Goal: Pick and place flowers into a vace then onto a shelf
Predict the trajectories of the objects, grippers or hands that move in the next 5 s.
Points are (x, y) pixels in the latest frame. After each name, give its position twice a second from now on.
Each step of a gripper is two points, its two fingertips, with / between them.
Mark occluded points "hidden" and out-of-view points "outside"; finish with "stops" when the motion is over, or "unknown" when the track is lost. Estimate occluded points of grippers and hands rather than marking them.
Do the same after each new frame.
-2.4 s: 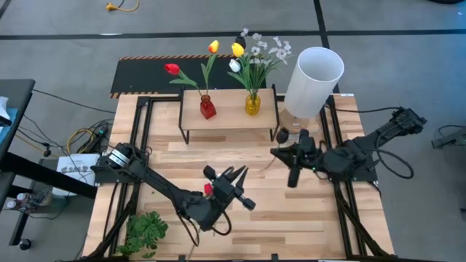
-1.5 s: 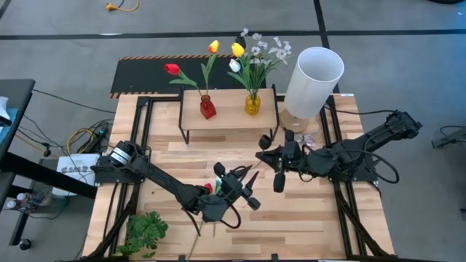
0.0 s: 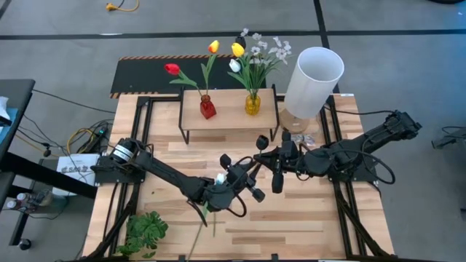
black tulip: (261, 154) (257, 153) (242, 138) (214, 93) (191, 87) (206, 99) (221, 111) (269, 138) (261, 118) (232, 86) (218, 82)
robot's left gripper: (259, 160)/(262, 162) (260, 160)/(261, 160) (248, 145)/(248, 145) (223, 109)/(223, 109) (203, 103)/(203, 103) (190, 100)/(190, 100) (230, 129)/(230, 129) (277, 160)/(277, 160) (272, 122)/(272, 122) (244, 91)/(244, 91) (246, 95)/(246, 95)
robot's right gripper: (254, 157)/(254, 157) (253, 159)/(254, 157) (274, 178)/(275, 169) (285, 196)/(286, 189) (283, 199)/(284, 192) (276, 185)/(279, 179) (279, 190)/(281, 184) (299, 207)/(299, 200) (310, 209)/(310, 201) stops

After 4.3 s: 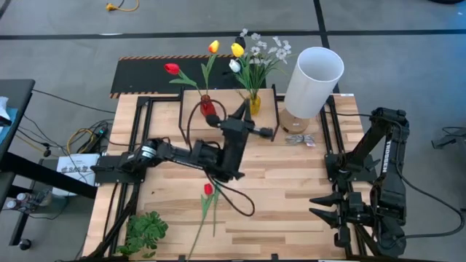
black tulip: (238, 87) (224, 84) (209, 80) (197, 76) (193, 68) (190, 62) (194, 63) (194, 63) (193, 66) (201, 65) (206, 62)
robot's left gripper: (246, 98)/(246, 98) (242, 85)/(242, 85) (243, 104)/(243, 104) (204, 85)/(204, 85) (198, 71)/(198, 71) (200, 71)/(200, 71) (204, 74)/(204, 74) (201, 75)/(201, 75) (193, 80)/(201, 80) (196, 89)/(205, 89) (201, 102)/(211, 104)
robot's right gripper: (310, 208)/(310, 201) (310, 209)/(310, 202) (309, 209)/(309, 201) (306, 205)/(306, 198) (296, 200)/(297, 193) (294, 199)/(295, 192) (294, 199)/(295, 193) (294, 199)/(295, 193) (294, 200)/(295, 193) (293, 201)/(294, 194) (293, 206)/(294, 199)

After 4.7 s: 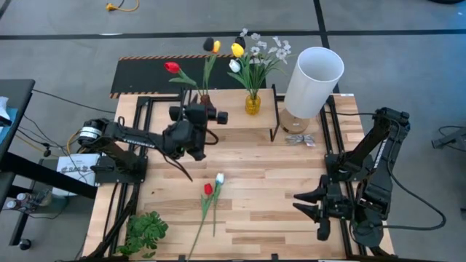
robot's left gripper: (198, 94)/(208, 95) (204, 114)/(213, 117) (203, 167)/(209, 173) (225, 234)/(224, 238) (200, 218)/(200, 218) (200, 220)/(200, 220) (202, 216)/(202, 216) stops
robot's right gripper: (293, 203)/(294, 197) (293, 209)/(293, 202) (289, 215)/(289, 208) (287, 217)/(287, 210) (287, 218)/(287, 212) (287, 217)/(287, 211) (287, 215)/(287, 208) (287, 214)/(287, 207) (287, 213)/(287, 206) stops

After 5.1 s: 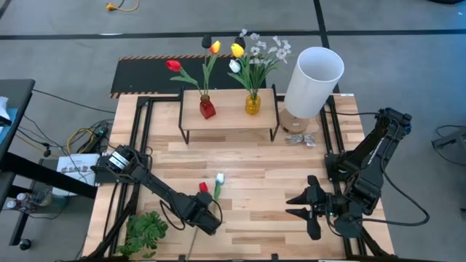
red tulip: (199, 213) (212, 209) (225, 206) (240, 207) (266, 222) (278, 213) (270, 170) (261, 126) (234, 98) (207, 68) (187, 65)
robot's left gripper: (199, 215)/(202, 217) (203, 220)/(203, 220) (207, 207)/(208, 207) (243, 209)/(243, 209) (262, 236)/(262, 236) (288, 209)/(288, 209) (295, 151)/(295, 151) (283, 128)/(283, 128) (238, 97)/(238, 97) (212, 70)/(212, 70) (195, 67)/(195, 67)
robot's right gripper: (286, 210)/(286, 203) (286, 210)/(286, 203) (286, 210)/(286, 203) (289, 218)/(289, 211) (303, 238)/(302, 233) (300, 235)/(300, 230) (299, 233)/(298, 228) (298, 233)/(298, 228) (295, 231)/(294, 226) (293, 230)/(292, 224) (289, 226)/(289, 220)

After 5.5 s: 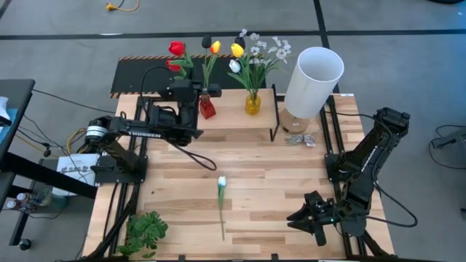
red tulip: (183, 63) (185, 65) (195, 68) (195, 69) (199, 74) (205, 76) (211, 75) (214, 79) (217, 91) stops
robot's left gripper: (192, 66)/(192, 66) (193, 68)/(193, 68) (202, 71)/(202, 71) (199, 74)/(199, 74) (195, 75)/(199, 75) (194, 79)/(203, 79) (194, 84)/(204, 86) (202, 108)/(212, 111) (227, 175)/(230, 183) (229, 208)/(230, 211) (215, 199)/(215, 199)
robot's right gripper: (288, 225)/(287, 220) (288, 225)/(287, 220) (288, 225)/(287, 220) (288, 225)/(287, 220) (288, 225)/(287, 220) (288, 225)/(287, 220) (289, 229)/(288, 224) (290, 232)/(289, 227) (290, 235)/(289, 230) (292, 238)/(291, 234) (292, 238)/(291, 233)

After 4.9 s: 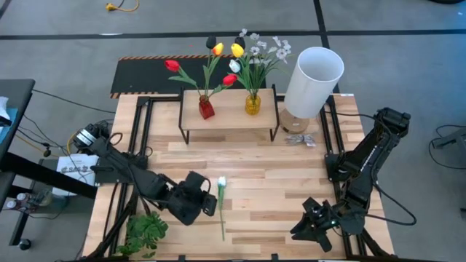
white tulip: (221, 200) (221, 200) (221, 200) (222, 200) (222, 201) (222, 201) (223, 202) (232, 212) (258, 254) (263, 205) (267, 167)
robot's left gripper: (215, 196)/(215, 196) (217, 204)/(217, 204) (218, 207)/(218, 207) (219, 205)/(223, 206) (218, 198)/(225, 200) (217, 201)/(224, 203) (217, 202)/(219, 202) (233, 211)/(233, 211) (251, 259)/(251, 259) (262, 240)/(262, 240) (273, 153)/(273, 153)

